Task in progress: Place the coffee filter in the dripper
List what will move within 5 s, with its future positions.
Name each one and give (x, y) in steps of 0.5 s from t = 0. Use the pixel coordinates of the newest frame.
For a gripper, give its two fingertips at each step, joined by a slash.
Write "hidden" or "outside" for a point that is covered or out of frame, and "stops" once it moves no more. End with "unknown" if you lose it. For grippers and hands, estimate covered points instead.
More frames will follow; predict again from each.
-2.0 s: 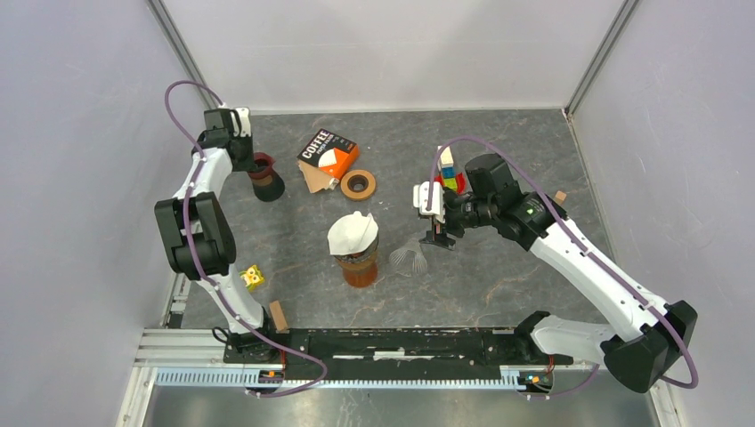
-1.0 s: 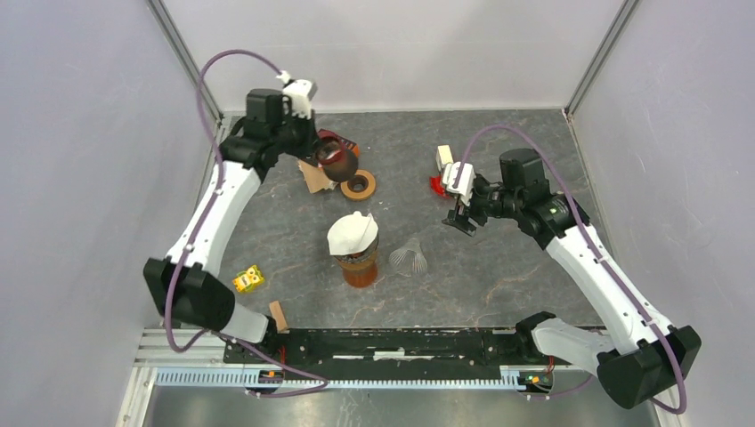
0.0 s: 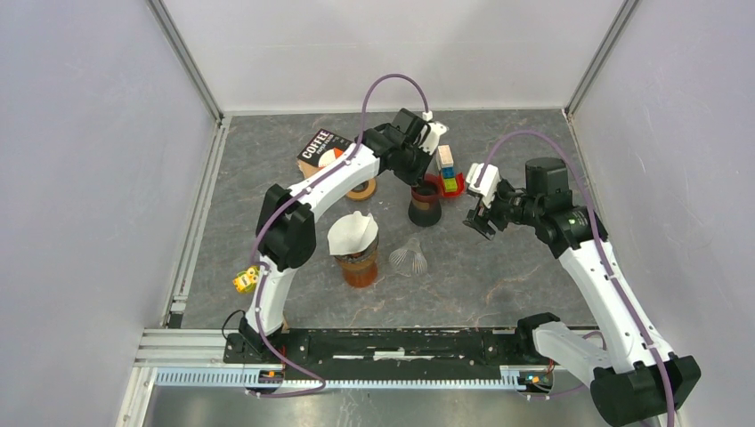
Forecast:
wooden ring holder: (357, 184) (357, 184) (357, 184) (357, 184) (357, 184) (357, 184) (365, 183) (388, 178) (410, 174) (419, 180) (423, 190)
robot's left gripper: (420, 183)/(421, 183) (420, 187)/(421, 187) (405, 165)/(423, 179) (344, 135)/(365, 143) (355, 171)/(372, 183) (364, 183)/(377, 196) (365, 190)/(372, 197) (372, 175)/(378, 182) (413, 167)/(419, 176) (433, 197)/(437, 207) (430, 196)/(435, 206)
robot's right gripper: (464, 221)/(474, 195) (463, 225)/(473, 199) (463, 226)/(473, 200) (461, 229)/(471, 202) (457, 240)/(464, 214) (457, 243)/(464, 217) (457, 243)/(464, 217) (462, 239)/(470, 215) (471, 238)/(481, 214) (474, 242)/(485, 219) (475, 243)/(485, 220)

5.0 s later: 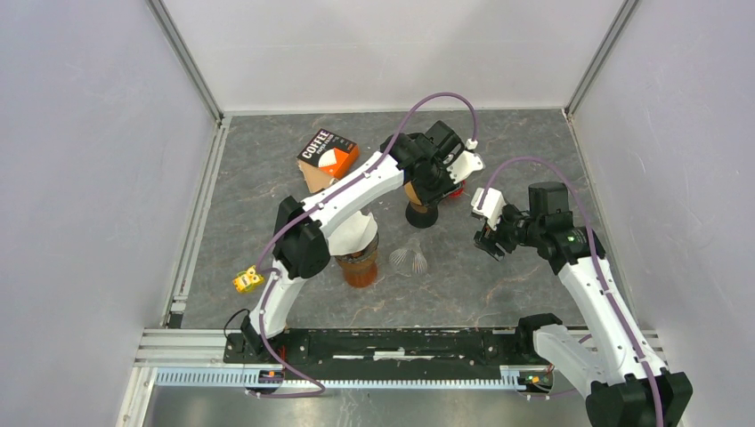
clear ribbed glass dripper: (408, 259) (408, 259) (408, 259) (408, 259) (408, 259) (411, 259) (417, 245) (430, 182) stops
robot's left gripper: (430, 196)/(435, 205) (430, 194)/(435, 206) (427, 185)/(440, 212) (398, 139)/(417, 167) (367, 148)/(389, 172) (364, 144)/(387, 169) (360, 143)/(382, 167) (373, 147)/(394, 168) (388, 143)/(410, 159) (404, 161)/(421, 173) (416, 171)/(423, 177)
robot's right gripper: (475, 243)/(485, 220) (475, 248)/(485, 223) (474, 257)/(481, 230) (435, 252)/(438, 225) (411, 260)/(414, 239) (415, 248)/(416, 242) (421, 231)/(421, 231) (441, 161)/(441, 161) (438, 170)/(438, 170) stops

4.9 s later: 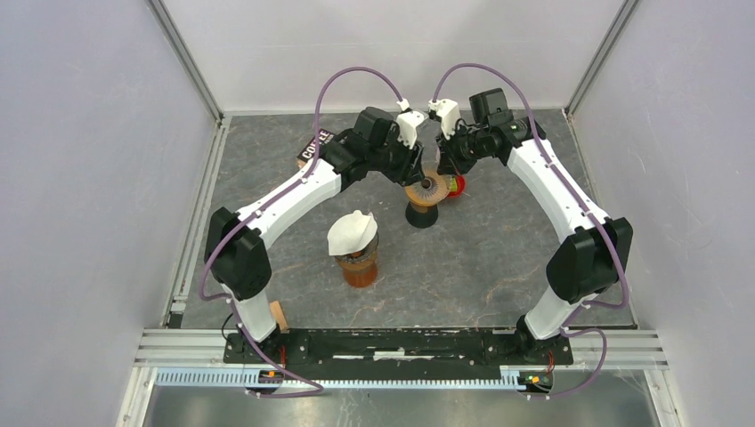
robot's right gripper: (439, 170)/(439, 170) (438, 171)/(439, 170) (441, 169)/(450, 158) (447, 175)/(455, 155) (438, 206)/(438, 184) (438, 208)/(437, 189) (434, 199)/(434, 194) (433, 196)/(433, 193) stops

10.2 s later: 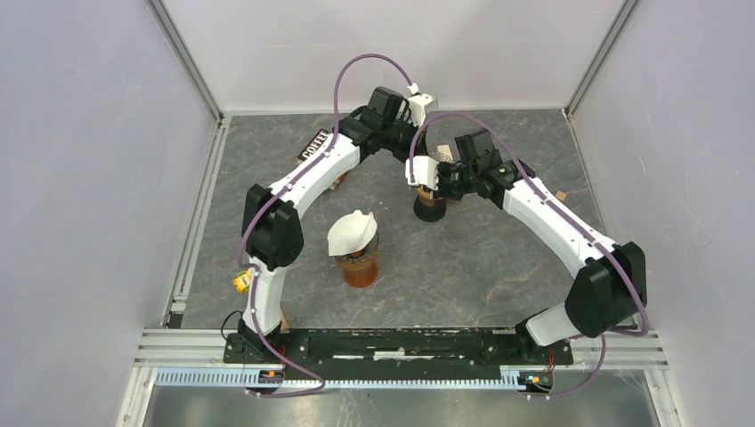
robot's left gripper: (430, 164)/(430, 164) (429, 165)/(429, 165) (429, 164)/(429, 164) (427, 171)/(430, 173) (418, 160)/(430, 167) (345, 159)/(364, 163) (293, 188)/(307, 184) (308, 188)/(314, 185) (315, 185)/(315, 185) (312, 179)/(312, 179) (306, 179)/(306, 179)
robot's right gripper: (432, 192)/(432, 191) (431, 191)/(431, 190) (431, 190)/(431, 189) (434, 198)/(434, 189) (437, 196)/(439, 177) (443, 199)/(447, 173) (440, 201)/(446, 176) (442, 205)/(448, 180) (443, 208)/(449, 184) stops

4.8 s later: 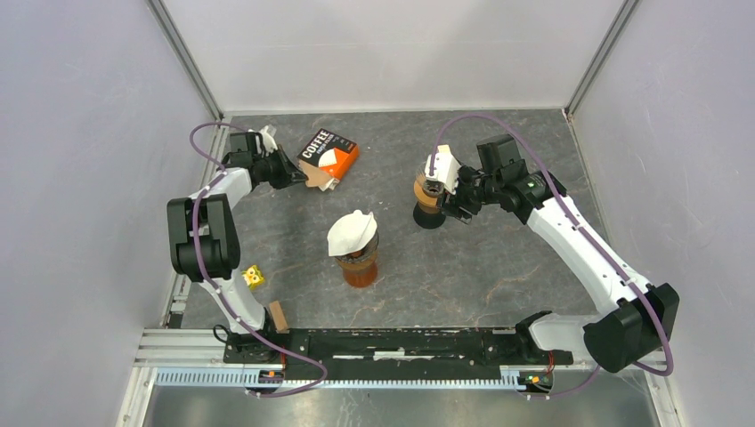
brown paper coffee filter: (315, 176) (314, 178) (314, 183) (298, 175) (327, 171) (383, 174) (402, 208) (398, 205) (402, 197) (404, 206) (405, 205)
robot's left gripper: (307, 177)/(307, 177) (305, 188)/(305, 188) (300, 193)/(300, 193) (289, 187)/(289, 187) (295, 167)/(295, 167) (364, 186)/(364, 186) (380, 203)/(380, 203) (380, 199)/(380, 199) (357, 152)/(363, 182) (376, 196)/(375, 211) (378, 197)/(377, 211)
robot's right gripper: (444, 212)/(450, 188) (444, 214)/(450, 190) (444, 215)/(450, 191) (444, 211)/(450, 187) (415, 185)/(420, 152) (402, 187)/(405, 145) (409, 211)/(407, 173) (404, 201)/(404, 201) (414, 193)/(414, 193) (415, 202)/(415, 202) (415, 201)/(415, 201)

